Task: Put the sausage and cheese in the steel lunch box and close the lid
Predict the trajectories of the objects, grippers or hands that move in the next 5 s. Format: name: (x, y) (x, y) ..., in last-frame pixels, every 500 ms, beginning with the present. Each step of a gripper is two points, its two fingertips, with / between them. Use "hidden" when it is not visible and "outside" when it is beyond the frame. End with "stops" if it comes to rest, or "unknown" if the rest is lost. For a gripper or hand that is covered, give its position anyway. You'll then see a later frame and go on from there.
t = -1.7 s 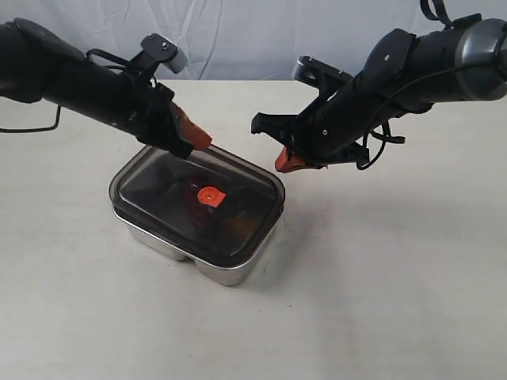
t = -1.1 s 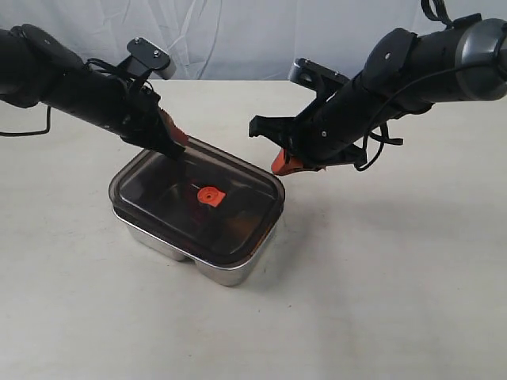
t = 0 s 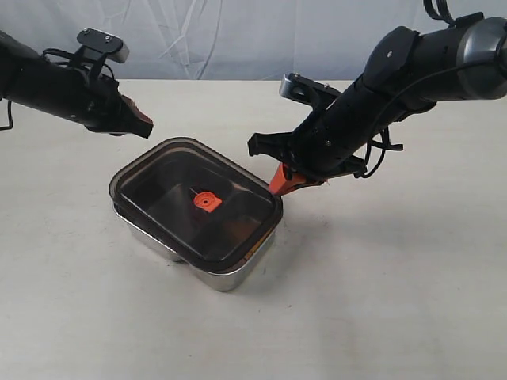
dark transparent lid with orange valve: (196, 203) (196, 203) (196, 203) (196, 204) (200, 208) (200, 210) (200, 211) stops
robot's left gripper: (153, 125)/(153, 125) (163, 137)/(163, 137) (171, 154)/(172, 154) (162, 119)/(162, 119) (169, 148)/(169, 148) (160, 123)/(161, 124) (166, 132)/(167, 132) (156, 161)/(157, 161) (157, 172)/(158, 172) (159, 175)/(159, 175) (168, 181)/(168, 181)
robot's right gripper: (272, 190)/(272, 190) (267, 191)/(267, 191) (266, 192)/(266, 192) (265, 195)/(266, 195) (265, 197)/(265, 198) (268, 176)/(268, 176) (267, 182)/(267, 182) (265, 201)/(265, 201) (244, 217)/(244, 217) (245, 226)/(245, 226) (245, 227)/(245, 227)

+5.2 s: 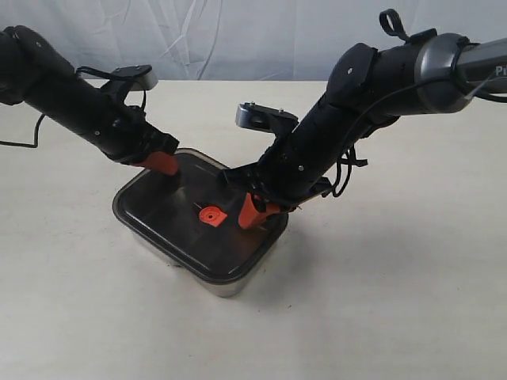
robot's left gripper: (175, 176)/(175, 176) (175, 180)/(175, 180) (163, 137)/(163, 137) (41, 57)/(41, 57) outside outside outside outside outside outside outside
robot's right gripper: (244, 228)/(244, 228) (244, 229)/(244, 229) (254, 172)/(254, 172) (348, 185)/(348, 185) (418, 222)/(418, 222) outside outside stops

